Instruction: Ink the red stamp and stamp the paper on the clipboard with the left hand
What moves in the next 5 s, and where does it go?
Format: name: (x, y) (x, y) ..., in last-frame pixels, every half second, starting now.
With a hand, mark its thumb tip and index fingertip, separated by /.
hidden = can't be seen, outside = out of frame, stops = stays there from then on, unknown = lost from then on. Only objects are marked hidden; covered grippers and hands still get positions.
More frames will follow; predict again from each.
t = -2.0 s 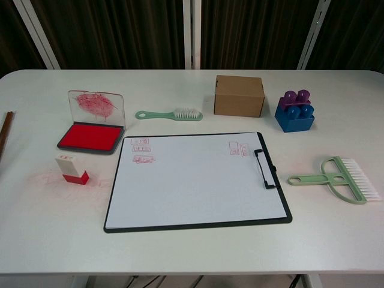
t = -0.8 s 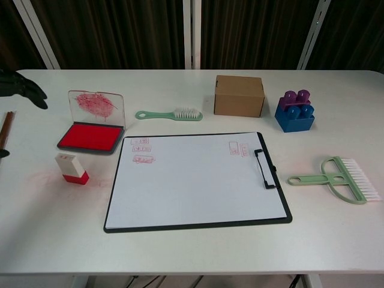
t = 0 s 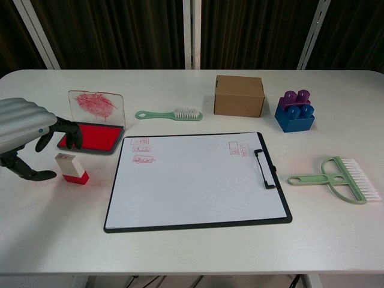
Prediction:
red and white stamp: (73, 170) (73, 170) (73, 169) (73, 168) (77, 148) (78, 122) (85, 123) (89, 127) stops
left robot hand: (55, 175)/(79, 147) (64, 173)/(80, 154) (69, 169)/(79, 156) (71, 168)/(79, 156) (75, 147)/(81, 136) (77, 119)/(81, 110) (84, 121)/(88, 112) (90, 125)/(94, 116) (91, 127)/(95, 118) stops

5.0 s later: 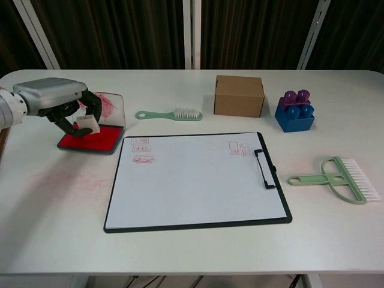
red and white stamp: (89, 128) (92, 122) (108, 125) (137, 149) (141, 148) (141, 147) (141, 148) (141, 148) (141, 149) (140, 143) (110, 117)
left robot hand: (91, 130)/(95, 121) (93, 123)/(98, 114) (109, 127)/(115, 116) (137, 151)/(144, 140) (142, 149)/(148, 139) (143, 149)/(148, 139) (142, 151)/(148, 141) (143, 152)/(149, 142) (143, 154)/(149, 143) (142, 147)/(148, 137) (113, 121)/(119, 110)

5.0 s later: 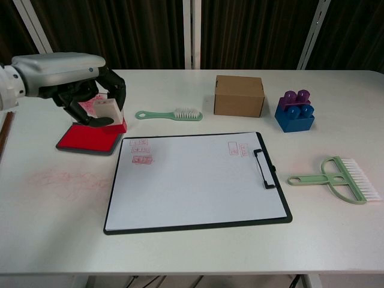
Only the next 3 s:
red and white stamp: (110, 117) (50, 135) (44, 160) (48, 168) (48, 172) (45, 174) (44, 174)
left robot hand: (113, 121)/(119, 110) (54, 139)/(59, 128) (46, 164)/(52, 152) (50, 172)/(55, 161) (50, 177)/(55, 165) (46, 181)/(57, 164) (32, 175)/(52, 148)

